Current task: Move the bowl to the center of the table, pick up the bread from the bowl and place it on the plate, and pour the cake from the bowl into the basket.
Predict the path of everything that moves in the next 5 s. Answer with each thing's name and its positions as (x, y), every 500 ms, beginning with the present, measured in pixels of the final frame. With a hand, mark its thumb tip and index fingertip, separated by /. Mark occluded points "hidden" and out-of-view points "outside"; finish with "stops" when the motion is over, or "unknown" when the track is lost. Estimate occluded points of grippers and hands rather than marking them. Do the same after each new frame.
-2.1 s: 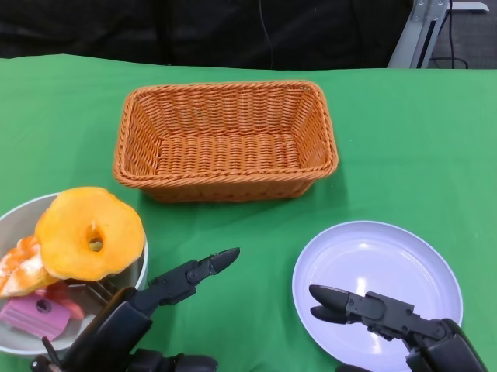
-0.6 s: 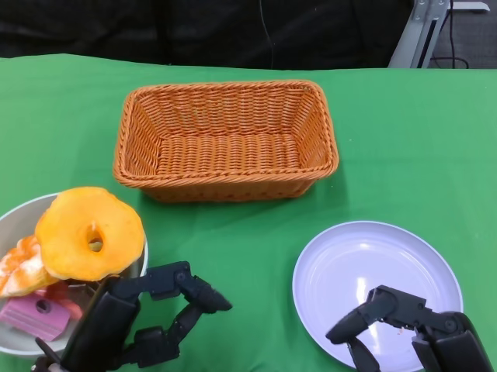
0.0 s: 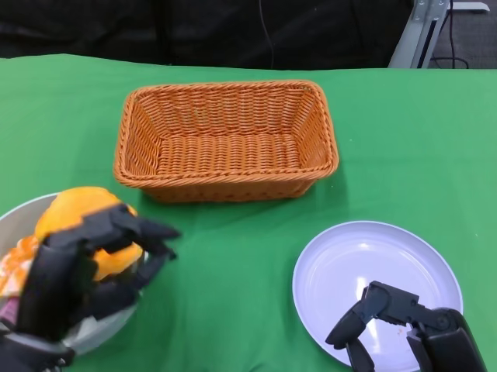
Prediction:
grey-green bowl: (56, 276) (56, 276) (56, 276) (56, 276) (58, 276) (76, 275) (116, 275) (173, 277) (219, 284) (226, 287) (228, 288)
golden ring bread: (90, 233) (90, 233) (90, 233) (90, 233) (92, 232) (109, 229) (147, 226) (202, 226) (247, 234) (253, 237) (255, 238)
orange and white twisted bread: (22, 267) (22, 267) (22, 267) (22, 267) (25, 267) (44, 268) (85, 270) (140, 275) (186, 282) (194, 286) (196, 287)
pink cake: (35, 317) (35, 317) (35, 317) (35, 317) (37, 317) (57, 319) (101, 320) (159, 323) (203, 330) (212, 335) (214, 336)
chocolate cake: hidden hidden (91, 293) (91, 293) (93, 292) (111, 290) (149, 286) (199, 287) (241, 294) (252, 297) (254, 298)
left robot hand: (165, 256)/(179, 233) outside outside outside outside (33, 222)/(11, 220) (66, 232)/(43, 225) (109, 240)/(91, 232) (150, 246)/(132, 232) (153, 239)/(122, 207) (147, 230)/(126, 180)

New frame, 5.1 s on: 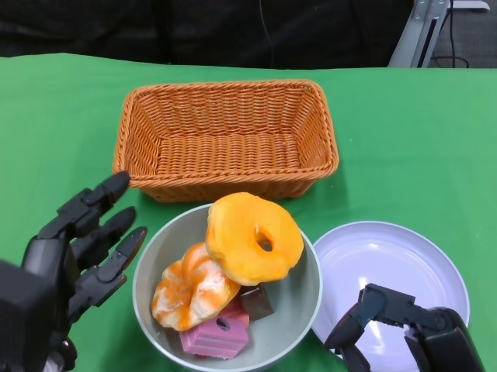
golden ring bread: (255, 238) (255, 238) (255, 238) (255, 238) (255, 238) (253, 237) (250, 235) (256, 246) (257, 218) (264, 189) (293, 179)
pink cake: (214, 336) (214, 336) (214, 336) (214, 336) (214, 336) (214, 334) (213, 331) (201, 332) (215, 334) (223, 335) (223, 335)
chocolate cake: (254, 298) (254, 298) (254, 298) (254, 298) (254, 298) (260, 290) (268, 281) (269, 301) (271, 294) (272, 290) (272, 290)
left robot hand: (145, 229)/(127, 174) (146, 241)/(153, 218) (128, 231)/(138, 222) (129, 232)/(139, 223) (135, 236)/(146, 226) (141, 238)/(152, 229) (147, 241)/(157, 232) stops
right robot hand: (346, 346)/(325, 346) (350, 334)/(330, 305) (342, 307)/(325, 223) (291, 292)/(277, 192) (251, 300)/(242, 207) (247, 289)/(234, 212) (250, 273)/(231, 212) (253, 268)/(235, 228) (259, 237)/(240, 198) (268, 207)/(251, 167) (295, 198)/(285, 152)

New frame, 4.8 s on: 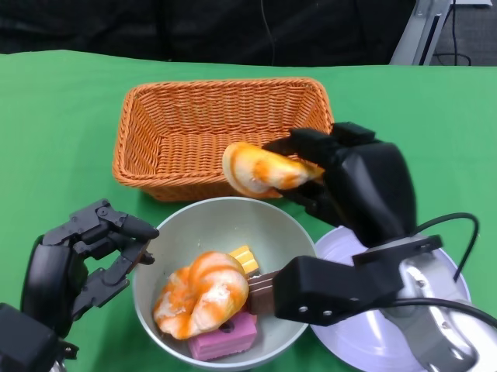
golden ring bread: (273, 170) (322, 191) (393, 245) (410, 273) (405, 299) (401, 320) (401, 319) (404, 319) (408, 316) (410, 312) (412, 308)
left robot hand: (148, 242)/(158, 233) (146, 243)/(156, 235) (139, 243)/(150, 235) (134, 241)/(144, 233) (135, 242)/(146, 234) (136, 243)/(147, 234) (136, 243)/(147, 235) (137, 244)/(148, 235) (138, 245)/(149, 236) stops
right robot hand: (276, 190)/(262, 147) (323, 210)/(320, 160) (393, 254)/(402, 204) (408, 280)/(420, 232) (403, 302)/(413, 257) (400, 321)/(406, 277) (403, 324)/(395, 276) (404, 328)/(390, 265) (401, 324)/(390, 249) (395, 316)/(389, 231) (385, 305)/(385, 212)

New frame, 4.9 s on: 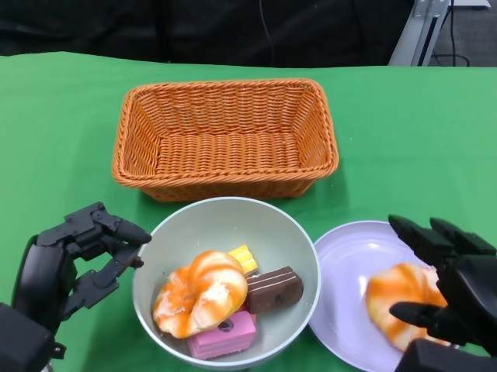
orange and white twisted bread: (200, 295) (200, 295) (200, 295) (200, 295) (200, 295) (200, 295) (199, 295) (197, 291) (194, 286) (191, 284) (189, 284)
left robot hand: (139, 247)/(151, 239) (141, 247)/(152, 239) (141, 247)/(153, 238) (143, 237)/(155, 229) (141, 231)/(151, 223) (127, 218)/(135, 210) (119, 207)/(126, 198) (118, 205)/(124, 196) (117, 207)/(125, 197) (116, 208)/(125, 199) (114, 210)/(124, 201)
right robot hand: (391, 309)/(389, 218) (363, 288)/(367, 188) (319, 294)/(306, 202) (271, 317)/(237, 231) (252, 317)/(211, 245) (243, 318)/(198, 258) (247, 321)/(198, 271) (244, 317)/(196, 269) (234, 309)/(189, 259) (222, 299)/(182, 256) (210, 290)/(176, 254)

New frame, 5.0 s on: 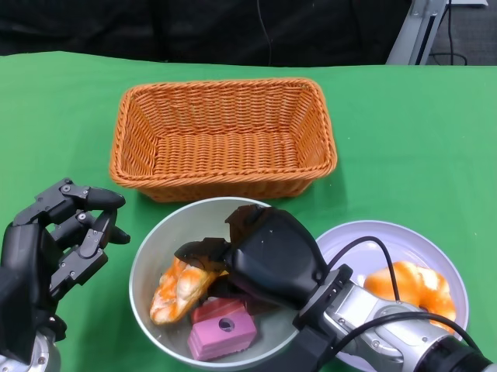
golden ring bread: (412, 308) (412, 308) (412, 308) (412, 308) (412, 308) (412, 308) (412, 308) (412, 308) (412, 308) (409, 306) (398, 300)
orange and white twisted bread: (189, 284) (189, 282) (197, 257) (242, 216) (323, 202) (386, 220) (389, 220) (389, 221) (372, 232) (362, 240) (352, 244)
lavender plate: (385, 298) (385, 298) (385, 298) (385, 298) (385, 298) (385, 298) (385, 298) (385, 298) (385, 298) (383, 297) (375, 292)
left robot hand: (114, 210)/(124, 201) (117, 213)/(128, 205) (117, 210)/(126, 202) (112, 209)/(120, 200) (103, 208)/(111, 199) (97, 207)/(106, 198) (96, 207)/(104, 198) (95, 207)/(103, 198) (97, 205)/(105, 196) (100, 205)/(108, 196) (102, 207)/(109, 198)
right robot hand: (210, 289)/(175, 254) (208, 285)/(175, 251) (218, 261)/(188, 227) (267, 227)/(242, 188) (347, 218)/(326, 174) (408, 235)/(387, 193) (408, 241)/(394, 198) (405, 247)/(398, 203) (386, 257)/(381, 216) (377, 264)/(371, 227) (363, 272)/(354, 228)

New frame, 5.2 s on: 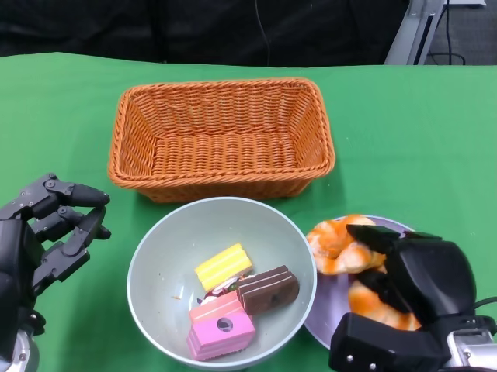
left robot hand: (102, 208)/(109, 199) (103, 212)/(109, 203) (102, 212)/(108, 203) (99, 213)/(106, 204) (95, 211)/(103, 202) (92, 212)/(99, 204) (106, 246)/(126, 212) (120, 279)/(152, 220) (122, 317)/(168, 241) (106, 361)/(170, 283) (124, 364)/(179, 312)
right robot hand: (356, 275)/(347, 228) (346, 288)/(339, 222) (351, 283)/(348, 215) (345, 274)/(349, 192) (339, 262)/(344, 174) (346, 271)/(328, 222) (356, 271)/(343, 252) (367, 270)/(358, 281) (371, 269)/(365, 298) (365, 268)/(362, 297) (361, 269)/(359, 298)

